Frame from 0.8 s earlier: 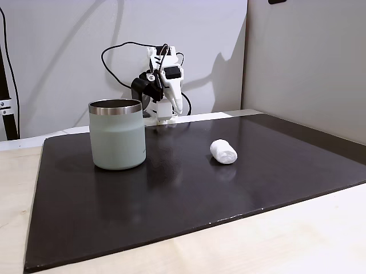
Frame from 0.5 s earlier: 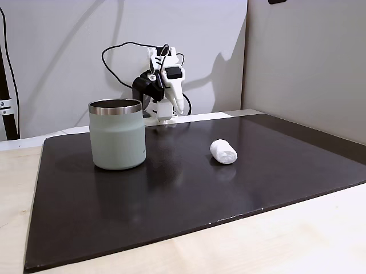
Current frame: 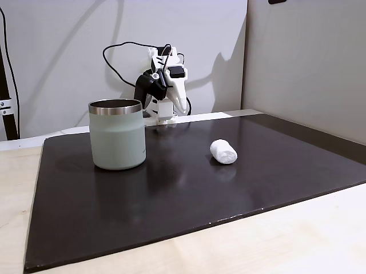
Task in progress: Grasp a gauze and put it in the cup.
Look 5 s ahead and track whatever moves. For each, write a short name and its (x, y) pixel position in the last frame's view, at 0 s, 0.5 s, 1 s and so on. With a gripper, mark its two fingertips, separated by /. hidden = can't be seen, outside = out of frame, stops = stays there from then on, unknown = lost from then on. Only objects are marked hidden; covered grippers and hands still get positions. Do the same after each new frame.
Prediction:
white gauze roll: (224, 152) (224, 152) (224, 152) (224, 152) (224, 152) (224, 152) (224, 152) (224, 152) (224, 151) (219, 125) (213, 92)
white robot gripper: (185, 111)/(184, 112) (187, 87)/(185, 89) (191, 67)/(189, 69) (198, 70)/(200, 73) (191, 89)/(205, 93) (193, 111)/(216, 114) (212, 134)/(230, 133) (219, 148)/(234, 145) (210, 157)/(225, 152) (206, 131)/(219, 127) (203, 97)/(214, 94)

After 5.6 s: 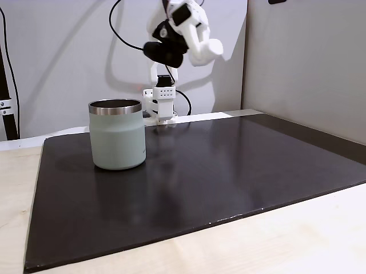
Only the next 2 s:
white gauze roll: (206, 52) (143, 49) (111, 62) (103, 74) hidden
white robot gripper: (200, 56)/(208, 55) (133, 53)/(148, 53) (99, 64)/(116, 67) (92, 76)/(109, 79) (82, 76)/(109, 85)

